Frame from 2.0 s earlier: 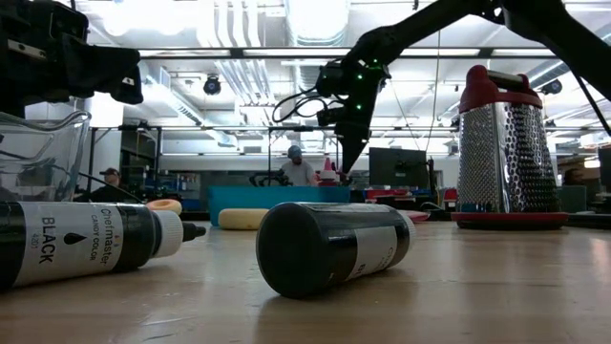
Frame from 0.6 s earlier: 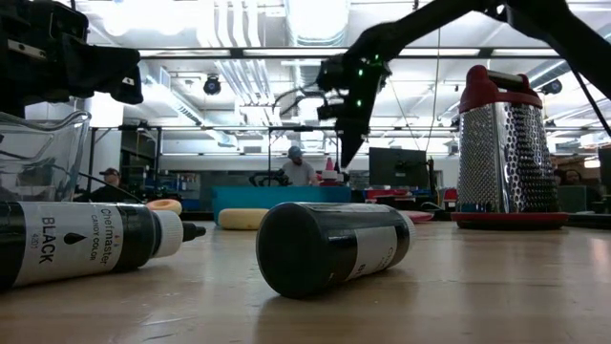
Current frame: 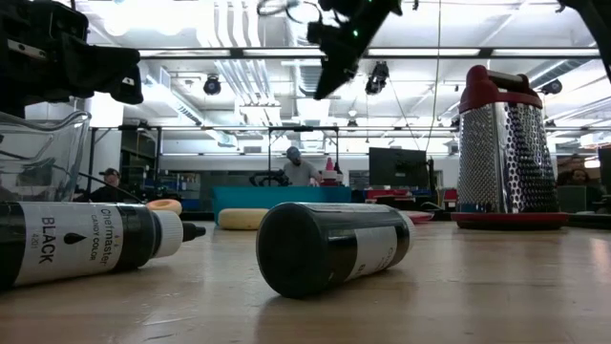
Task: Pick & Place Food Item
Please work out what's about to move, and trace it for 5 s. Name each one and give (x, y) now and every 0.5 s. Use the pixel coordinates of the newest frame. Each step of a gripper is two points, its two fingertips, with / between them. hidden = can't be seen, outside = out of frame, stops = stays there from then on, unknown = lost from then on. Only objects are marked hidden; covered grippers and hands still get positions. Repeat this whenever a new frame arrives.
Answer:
robot's right gripper: (313, 98)/(315, 99) (267, 76)/(272, 81) (253, 96)/(256, 99) (300, 111)/(286, 111) (236, 169)/(218, 163) (214, 188)/(184, 184) (212, 189)/(180, 182) (180, 218)/(144, 216) (174, 221)/(138, 222) (171, 223)/(147, 224) (172, 221)/(151, 223)

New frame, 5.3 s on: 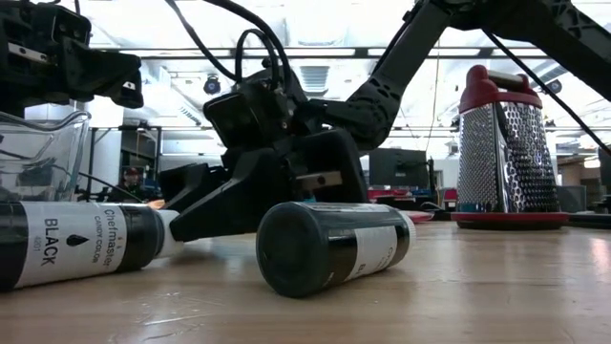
black candy color bottle: (80, 242) (157, 159) (260, 119) (288, 142) (309, 164) (307, 167) (307, 180) (309, 190) (308, 192) (307, 195) hidden
robot's right gripper: (172, 216)/(152, 220) (215, 150)/(207, 156) (298, 75)/(293, 77) (315, 111)/(313, 112) (321, 143)/(319, 143) (319, 144)/(317, 144) (316, 160)/(314, 159) (316, 173)/(313, 172) (314, 174)/(311, 173) (313, 173)/(309, 171) (292, 144)/(289, 142)

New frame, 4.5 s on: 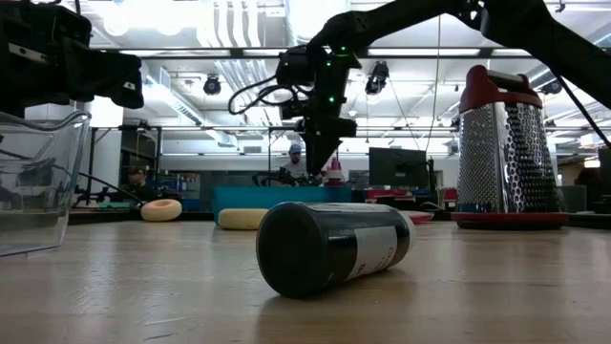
black candy color bottle: (336, 246) (336, 246) (336, 246) (336, 246) (336, 246) (336, 246) (336, 246) (336, 246) (336, 246) (333, 246) (324, 245)
robot's right gripper: (313, 172)/(308, 170) (290, 141)/(287, 138) (270, 101)/(270, 104) (229, 88)/(231, 92) (212, 64)/(215, 69) (345, 91)/(332, 96) (436, 92)/(399, 94) (443, 178)/(390, 174) (432, 172)/(374, 174) (416, 240)/(363, 233) (402, 237)/(351, 231)

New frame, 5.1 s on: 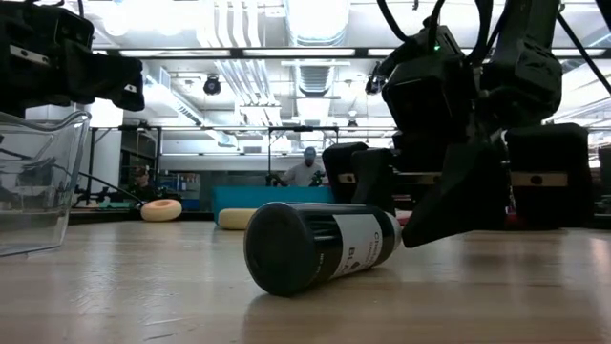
black candy color bottle: (322, 245) (314, 238) (308, 214) (299, 167) (299, 125) (298, 143) (298, 161) (300, 182) (302, 195) hidden hidden
robot's right gripper: (400, 236)/(350, 230) (383, 230)/(351, 227) (380, 226)/(353, 226) (354, 156)/(334, 162) (327, 101)/(325, 105) (311, 87)/(312, 89) (310, 134)/(311, 133) (308, 162)/(310, 162) (306, 178)/(308, 178) (312, 187)/(314, 187) (310, 186)/(314, 186)

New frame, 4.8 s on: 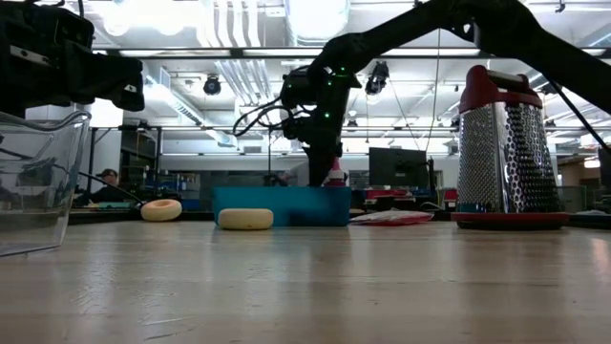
robot's right gripper: (311, 186)/(314, 187) (309, 175)/(312, 174) (301, 105)/(305, 106) (280, 34)/(282, 40) outside/(239, 8) outside/(186, 5) (221, 11)/(229, 26) (286, 75)/(291, 93) (334, 118)/(335, 131) (445, 97)/(444, 117) (574, 101)/(577, 125)

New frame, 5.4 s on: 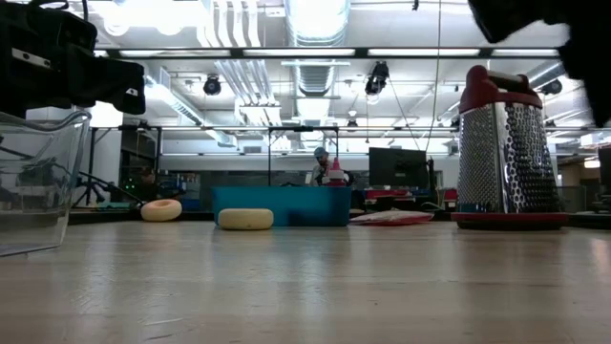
red food packet: (392, 218) (392, 218) (392, 218) (392, 218) (392, 218) (392, 218) (390, 219) (390, 219) (393, 219) (394, 215) (392, 199)
robot's right gripper: (592, 109)/(601, 128) (412, 158)/(421, 150) (395, 188)/(400, 174) (406, 207)/(401, 187) (396, 216)/(392, 197) (395, 219)/(392, 203) (387, 233)/(384, 216) (388, 228)/(386, 217) (389, 223)/(389, 223) (382, 210)/(382, 210) (378, 179)/(378, 179)

